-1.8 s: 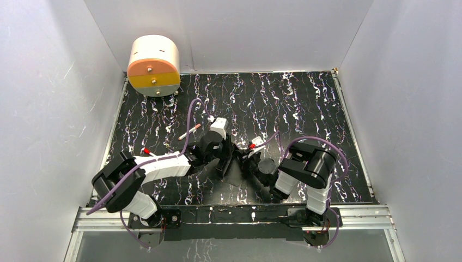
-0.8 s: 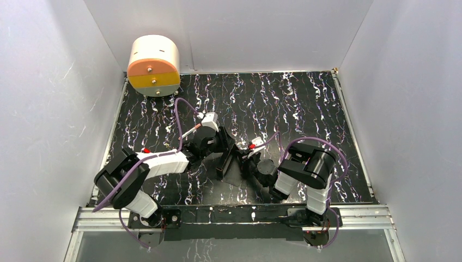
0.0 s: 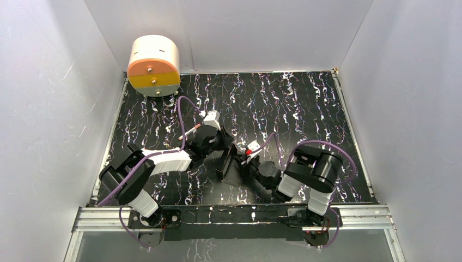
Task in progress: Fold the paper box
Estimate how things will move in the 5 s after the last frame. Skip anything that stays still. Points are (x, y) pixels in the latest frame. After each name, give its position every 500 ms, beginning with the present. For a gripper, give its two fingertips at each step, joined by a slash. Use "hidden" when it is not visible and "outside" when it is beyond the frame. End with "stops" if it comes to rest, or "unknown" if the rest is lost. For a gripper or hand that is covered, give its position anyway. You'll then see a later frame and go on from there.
robot's left gripper: (232, 138)/(233, 138) (232, 138)/(233, 138) (232, 138)/(233, 138) (234, 140)/(236, 140) (235, 139)/(237, 139) (230, 143)/(236, 143) (231, 148)/(236, 147) (231, 147)/(235, 147) (231, 148)/(235, 147) (233, 150)/(237, 151) (232, 152)/(235, 152)
robot's right gripper: (235, 156)/(238, 154) (242, 148)/(247, 143) (237, 153)/(241, 147) (231, 153)/(234, 146) (230, 149)/(232, 146) (230, 147)/(231, 145) (233, 144)/(235, 142) (234, 143)/(236, 142) (235, 143)/(237, 142) (237, 148)/(240, 146) (240, 153)/(246, 148)

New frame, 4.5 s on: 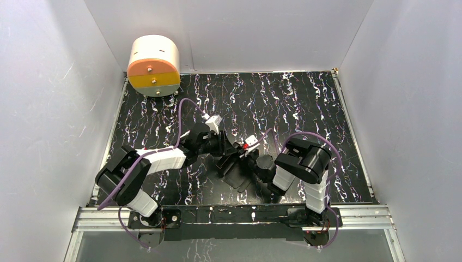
black paper box: (235, 168) (232, 166) (228, 164) (223, 162) (229, 162) (234, 162) (239, 161) (240, 158) (241, 154) (241, 150) (240, 149)
robot's left gripper: (233, 151)/(236, 151) (232, 152)/(235, 152) (227, 152)/(231, 152) (212, 150)/(221, 148) (216, 148)/(225, 147) (232, 157)/(239, 159) (237, 153)/(237, 153) (231, 138)/(233, 136) (224, 128)/(240, 123) (190, 119)/(209, 119) (184, 119)/(203, 121)
robot's right gripper: (237, 148)/(240, 146) (240, 152)/(247, 148) (239, 138)/(254, 133) (237, 151)/(253, 148) (239, 148)/(256, 145) (255, 147)/(273, 145) (258, 146)/(277, 144) (252, 145)/(270, 137) (251, 150)/(267, 141) (249, 143)/(264, 138) (253, 139)/(255, 138)

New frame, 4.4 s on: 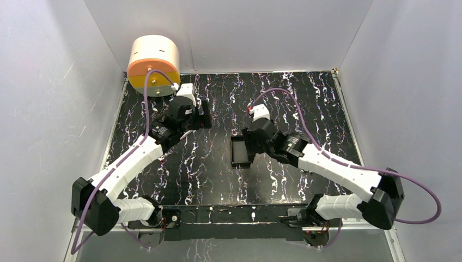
black paper box: (241, 151) (240, 150) (239, 149) (238, 148) (237, 147) (236, 146) (235, 145) (234, 144) (233, 143) stops
robot's left gripper: (192, 117)/(210, 117) (184, 120)/(203, 121) (182, 118)/(201, 120) (187, 123)/(205, 128) (196, 124)/(210, 130) (205, 117)/(213, 127) (211, 125)/(215, 133) (214, 128)/(216, 132) (215, 131)/(216, 133) stops
robot's right gripper: (248, 144)/(264, 139) (252, 140)/(257, 138) (244, 130)/(244, 130) (232, 134)/(233, 129) (247, 135)/(251, 128) (248, 136)/(252, 129) (247, 139)/(249, 134) (247, 140)/(248, 137) stops

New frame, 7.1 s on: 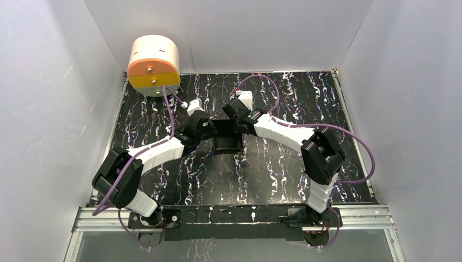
black paper box: (227, 137) (224, 141) (221, 144) (221, 144) (221, 144) (221, 143) (221, 142) (225, 141) (225, 144) (223, 150) (218, 152)
robot's left gripper: (216, 128)/(216, 128) (213, 131)/(216, 130) (199, 130)/(208, 130) (194, 143)/(203, 144) (197, 145)/(204, 145) (201, 142)/(205, 142) (205, 141)/(206, 141) (212, 139)/(212, 139) (215, 139)/(215, 139) (213, 145)/(213, 145) (216, 157)/(216, 157)
robot's right gripper: (242, 127)/(242, 127) (241, 132)/(245, 130) (234, 132)/(245, 127) (242, 138)/(250, 131) (238, 135)/(243, 127) (235, 132)/(237, 126) (234, 130)/(235, 129) (237, 131)/(237, 131) (240, 135)/(240, 135) (239, 144)/(240, 144) (232, 154)/(233, 153)

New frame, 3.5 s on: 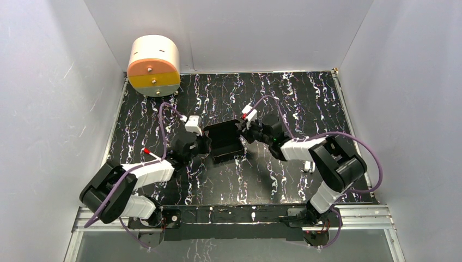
black paper box: (224, 141) (225, 144) (223, 150) (218, 152) (213, 150) (209, 149) (212, 147) (222, 142) (230, 139) stops
robot's left gripper: (212, 139)/(212, 139) (215, 139)/(215, 139) (214, 145)/(214, 145) (214, 156)/(214, 156) (209, 155)/(210, 155) (186, 140)/(194, 138) (183, 135)/(192, 132) (185, 128)/(195, 126) (196, 121)/(205, 123) (203, 120)/(210, 123) (212, 119)/(217, 123)
robot's right gripper: (237, 131)/(237, 130) (240, 134)/(240, 134) (239, 143)/(240, 143) (234, 152)/(234, 151) (229, 160)/(234, 157) (220, 154)/(229, 147) (223, 150)/(230, 144) (235, 141)/(235, 141) (248, 131)/(248, 131) (248, 133)/(252, 127) (247, 137)/(252, 133)

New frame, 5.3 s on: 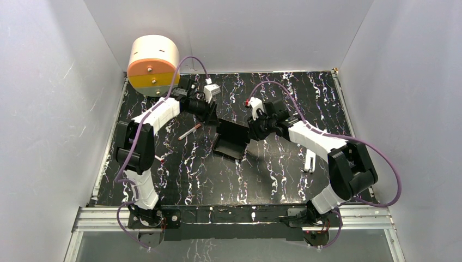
robot's left gripper: (216, 121)/(220, 124) (220, 125)/(222, 127) (221, 128)/(222, 130) (222, 127)/(222, 127) (223, 126)/(223, 126) (222, 128)/(222, 128) (219, 132)/(219, 132) (218, 138)/(218, 138) (218, 141)/(218, 141) stops
robot's right gripper: (248, 137)/(251, 135) (249, 137)/(249, 137) (249, 137)/(249, 137) (248, 135)/(248, 135) (249, 128)/(249, 128) (247, 128)/(248, 128) (245, 133)/(245, 133) (243, 138)/(243, 138) (242, 141)/(243, 141) (239, 152)/(245, 152) (240, 148)/(255, 147)

